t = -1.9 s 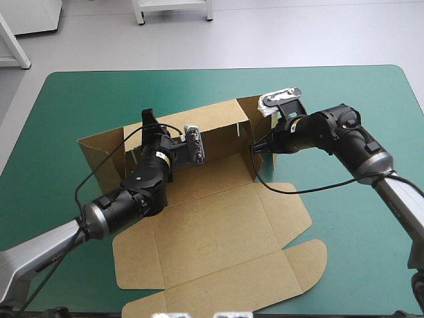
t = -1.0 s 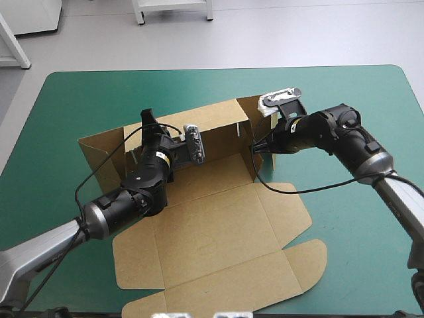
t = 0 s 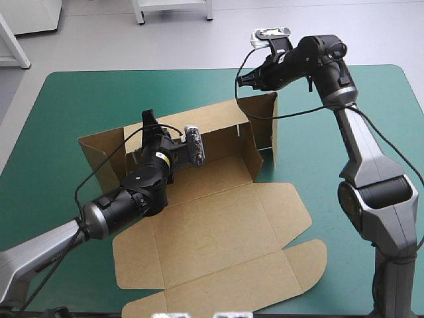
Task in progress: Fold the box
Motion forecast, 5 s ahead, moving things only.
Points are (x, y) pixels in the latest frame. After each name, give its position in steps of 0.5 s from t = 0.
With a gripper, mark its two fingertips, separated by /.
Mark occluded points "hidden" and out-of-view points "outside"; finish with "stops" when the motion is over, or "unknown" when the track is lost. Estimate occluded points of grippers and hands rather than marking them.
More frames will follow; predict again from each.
right gripper: (250, 81)/(250, 85) (258, 85)/(259, 89) (263, 97)/(264, 101) (264, 111)/(265, 115) (260, 131)/(260, 135) (256, 141)/(256, 145) (251, 141)/(252, 145) (245, 143)/(247, 147) (238, 154)/(240, 158) (236, 145)/(237, 149) (233, 143)/(235, 147)

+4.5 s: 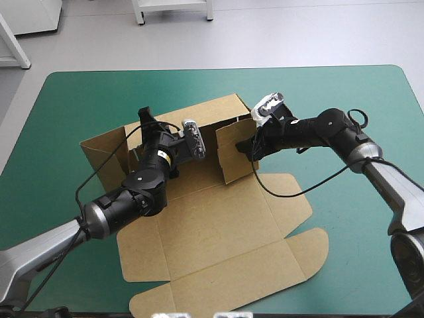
brown cardboard box: (205, 203) (204, 199) (203, 194) (203, 193) (202, 194) (202, 195) (205, 200) (222, 203) (233, 214) (234, 220) (234, 219)
left gripper: (161, 144)/(165, 149) (160, 143)/(164, 149) (159, 143)/(163, 149) (161, 145)/(165, 150) (168, 151)/(173, 156) (176, 157)/(180, 162) (167, 155)/(172, 160) (140, 136)/(145, 140) (96, 116)/(100, 118) (69, 110)/(71, 113) (56, 108)/(57, 111)
right gripper: (236, 144)/(237, 148) (233, 143)/(234, 147) (230, 141)/(232, 145) (228, 141)/(229, 145) (227, 141)/(228, 145) (226, 141)/(227, 145) (233, 138)/(234, 142) (258, 127)/(259, 131) (271, 132)/(273, 136) (273, 139)/(275, 143) (268, 136)/(269, 140)

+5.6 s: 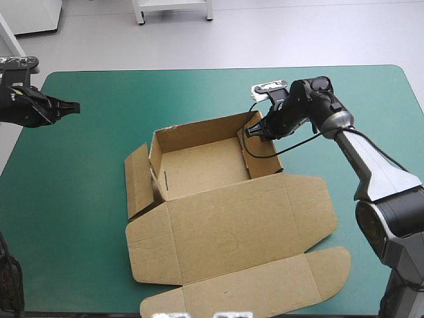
brown cardboard box: (234, 218) (234, 218) (234, 218) (236, 218) (246, 208) (258, 162) (256, 133) (250, 123) (252, 125) (250, 137) (248, 149)
left gripper: (56, 108)/(58, 111) (58, 108)/(60, 111) (59, 108)/(60, 111) (60, 110)/(62, 113) (69, 113)/(70, 116) (95, 121)/(95, 124) (123, 116)/(124, 120) (147, 104)/(147, 108) (159, 91)/(160, 95) (162, 81)/(163, 85) (165, 78)/(166, 82)
right gripper: (260, 137)/(262, 140) (257, 121)/(265, 122) (260, 150)/(281, 145) (262, 154)/(278, 150) (279, 144)/(283, 143) (311, 108)/(317, 107) (325, 81)/(331, 81) (325, 72)/(331, 72) (323, 74)/(330, 74) (312, 84)/(319, 84) (302, 95)/(308, 94)

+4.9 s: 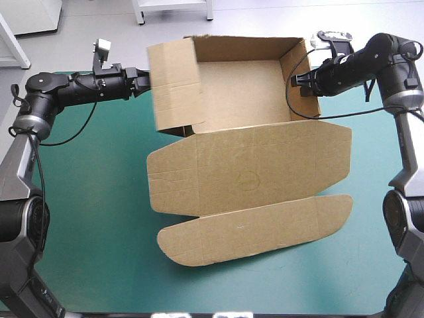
brown cardboard box: (248, 148) (251, 152) (255, 154) (243, 141) (229, 127) (235, 127) (240, 127) (244, 133) (247, 136) (247, 137) (245, 141)
left gripper: (164, 76)/(164, 80) (173, 85)/(174, 90) (175, 74)/(176, 78) (127, 76)/(128, 81) (117, 94)/(118, 98) (146, 83)/(146, 87) (160, 75)/(161, 79) (163, 73)/(164, 77) (165, 71)/(166, 75) (171, 73)/(172, 77) (173, 74)/(173, 79)
right gripper: (301, 94)/(308, 93) (303, 97)/(309, 96) (305, 98)/(312, 97) (303, 87)/(309, 86) (298, 71)/(305, 70) (303, 71)/(309, 70) (305, 75)/(311, 75) (304, 78)/(311, 78) (304, 81)/(311, 80) (303, 82)/(309, 81) (298, 85)/(305, 84)

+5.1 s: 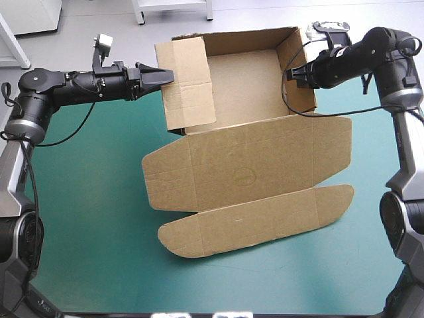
brown cardboard box: (245, 142) (251, 147) (256, 153) (244, 163) (231, 174) (221, 188) (217, 206) (216, 207) (219, 205) (225, 201) (230, 196)
left gripper: (173, 74)/(174, 79) (192, 87)/(193, 91) (199, 96)/(200, 100) (186, 104)/(188, 107) (172, 113)/(176, 115) (162, 124)/(166, 125) (161, 137)/(166, 138) (162, 139)/(167, 140) (161, 139)/(170, 140) (159, 136)/(176, 138) (157, 132)/(181, 136)
right gripper: (297, 85)/(304, 85) (295, 89)/(301, 88) (296, 91)/(303, 90) (285, 103)/(292, 103) (275, 116)/(281, 115) (266, 131)/(271, 130) (264, 147)/(269, 146) (264, 151)/(270, 150) (262, 148)/(271, 147) (257, 141)/(274, 139) (253, 135)/(277, 132)

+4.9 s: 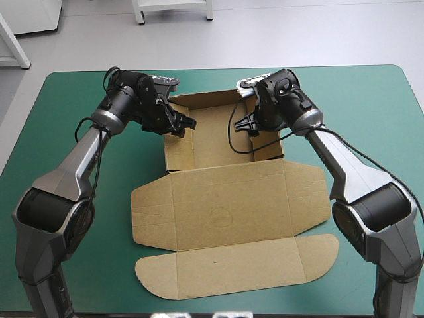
brown cardboard box: (231, 197) (229, 190) (229, 188) (229, 188) (229, 188) (229, 188) (229, 188) (229, 188) (265, 167) (332, 152) (366, 156)
left gripper: (158, 133)/(182, 136) (155, 129)/(176, 132) (152, 132)/(170, 135) (124, 176)/(147, 183) (108, 204)/(131, 212) (109, 206)/(132, 214) (109, 208)/(133, 216) (109, 211)/(133, 220) stops
right gripper: (252, 136)/(276, 133) (256, 133)/(278, 129) (262, 120)/(283, 116) (263, 117)/(285, 113) (265, 115)/(285, 111) (266, 122)/(281, 119) (267, 128)/(277, 127) (268, 134)/(274, 133) (312, 126)/(317, 126) (390, 128)/(395, 129) outside

